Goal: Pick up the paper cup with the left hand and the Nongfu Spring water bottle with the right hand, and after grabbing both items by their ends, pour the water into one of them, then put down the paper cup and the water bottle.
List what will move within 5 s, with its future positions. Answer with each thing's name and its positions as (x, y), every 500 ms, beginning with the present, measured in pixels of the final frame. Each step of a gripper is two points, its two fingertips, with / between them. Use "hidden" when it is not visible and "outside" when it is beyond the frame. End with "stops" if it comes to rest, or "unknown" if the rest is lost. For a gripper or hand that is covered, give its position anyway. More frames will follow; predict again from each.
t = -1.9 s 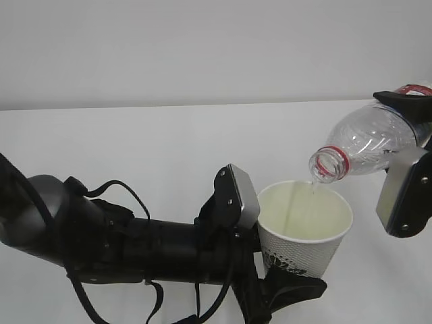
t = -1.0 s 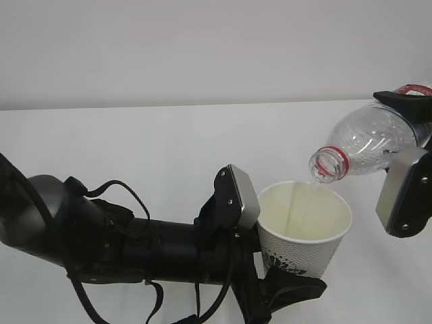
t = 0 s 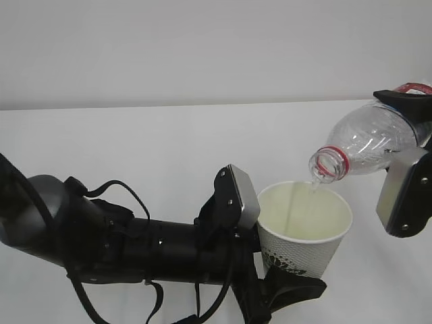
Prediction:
clear water bottle with red label: (385, 131) (387, 126) (387, 125) (387, 124) (387, 123) (386, 122) stops
robot's right gripper: (368, 131)/(378, 96) (372, 125)/(383, 90) (372, 125)/(383, 90) (372, 123)/(384, 87) (372, 121)/(384, 85) (373, 120)/(384, 84) (373, 118)/(384, 83) stops

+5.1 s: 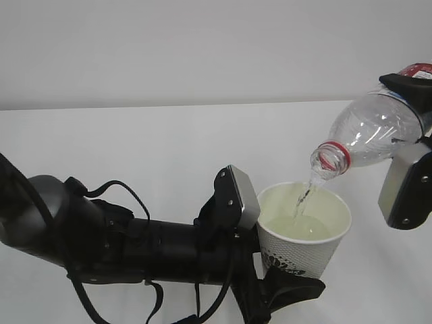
white paper cup: (301, 232) (301, 232) (301, 233) (299, 234) (298, 230) (297, 223) (296, 222) (297, 221) stops
clear water bottle with red label: (385, 119) (385, 119) (385, 119) (388, 118) (391, 117) (393, 116) (402, 102) (409, 88) (414, 81) (420, 80) (424, 83)
robot's left gripper: (303, 251)/(321, 288) (303, 251)/(321, 288) (303, 251)/(321, 288) (301, 253)/(320, 290) (300, 248)/(319, 284) (298, 240)/(317, 275) (297, 239)/(317, 273) (298, 238)/(318, 272) (300, 235)/(320, 270) stops
robot's right gripper: (374, 116)/(384, 80) (374, 115)/(384, 80) (374, 115)/(384, 80) (373, 115)/(387, 79) (373, 116)/(389, 80) (371, 116)/(391, 80) (370, 107)/(398, 72) (374, 97)/(408, 67) (374, 92)/(410, 68) (387, 86)/(424, 67) (392, 86)/(429, 68)

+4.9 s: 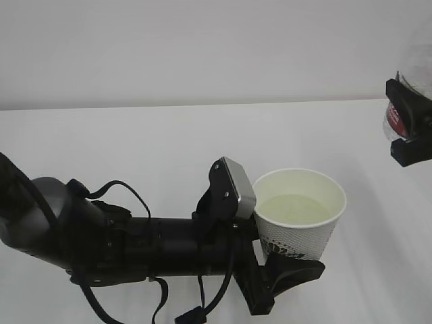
white paper cup: (297, 218) (297, 217) (296, 211) (296, 207) stops
clear water bottle with red label: (423, 81) (428, 87) (424, 95) (422, 127) (414, 136) (406, 151) (386, 146) (368, 137) (357, 134) (353, 134) (350, 134)
robot's left gripper: (300, 235)/(320, 269) (300, 235)/(320, 269) (301, 228)/(322, 261) (302, 225)/(323, 258) (302, 224)/(323, 257) (302, 224)/(322, 257) (301, 220)/(321, 254) stops
robot's right gripper: (391, 87)/(428, 68) (401, 90)/outside (400, 94)/outside (402, 120)/outside (397, 132)/(431, 125) (377, 155)/(409, 150) (358, 155)/(387, 150) (339, 140)/(367, 136) (331, 138)/(357, 135) (328, 138)/(359, 133) (323, 129)/(359, 123)

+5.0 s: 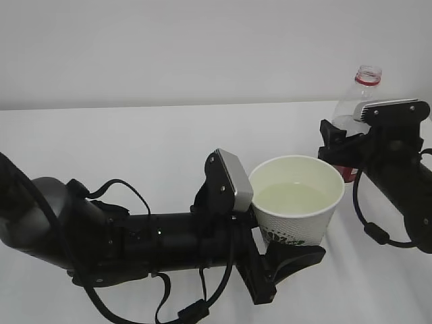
white paper cup: (295, 205) (295, 205) (294, 203) (286, 189) (273, 170) (253, 158) (200, 166) (156, 156) (118, 147) (111, 143) (103, 139)
robot's left gripper: (300, 219)/(321, 253) (300, 219)/(321, 253) (300, 219)/(321, 253) (291, 204)/(314, 232) (276, 185)/(302, 208) (260, 171)/(286, 191) (202, 184)/(227, 199) (156, 175)/(181, 183) (118, 165)/(145, 168) (96, 151)/(123, 151) (104, 153)/(129, 154)
robot's right gripper: (323, 129)/(359, 123) (325, 140)/(361, 134) (332, 144)/(370, 138) (353, 149)/(395, 142) (372, 154)/(416, 146) (379, 146)/(425, 136) stops

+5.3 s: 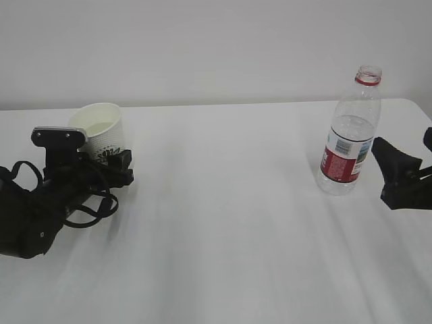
white paper cup: (99, 136) (100, 143) (101, 146) (103, 146) (103, 150) (103, 154) stops
robot's left gripper: (104, 154)/(129, 155) (104, 160)/(130, 161) (103, 160)/(133, 161) (104, 158)/(135, 160) (102, 162)/(133, 164) (104, 162)/(138, 166) (106, 162)/(135, 165) (102, 163)/(136, 163) (99, 163)/(134, 162) (99, 166)/(133, 166) (98, 178)/(132, 178)

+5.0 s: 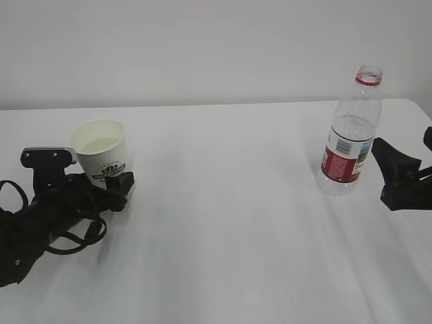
robot's left gripper: (97, 178)/(132, 178) (92, 177)/(127, 177) (80, 189)/(116, 190) (60, 178)/(96, 178) (57, 157)/(90, 158) (42, 144)/(74, 145) (4, 146)/(39, 145) outside/(4, 166) outside outside outside
robot's right gripper: (376, 147)/(422, 135) (376, 147)/(422, 135) (376, 147)/(422, 135) (376, 147)/(422, 135) (390, 139)/outside (399, 157)/outside (416, 159)/outside (431, 136)/outside outside outside outside

